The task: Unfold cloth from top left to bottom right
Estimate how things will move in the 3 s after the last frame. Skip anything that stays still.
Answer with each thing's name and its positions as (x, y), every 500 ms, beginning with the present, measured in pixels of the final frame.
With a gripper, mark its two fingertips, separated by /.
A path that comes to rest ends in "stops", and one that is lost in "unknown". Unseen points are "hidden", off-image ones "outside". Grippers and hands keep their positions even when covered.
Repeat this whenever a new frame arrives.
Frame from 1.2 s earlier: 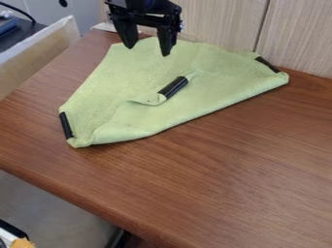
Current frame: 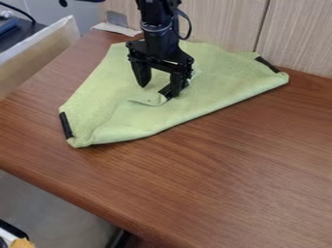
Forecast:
green cloth with black taped corners: (158, 88) (156, 87) (153, 85) (155, 86) (159, 87) (165, 94) (169, 100)
black robot gripper: (143, 87)/(175, 97) (148, 86)/(169, 92) (154, 84)/(164, 87) (172, 98)/(177, 100) (198, 122)/(204, 125) (197, 135)/(217, 147) (185, 131)/(219, 153)

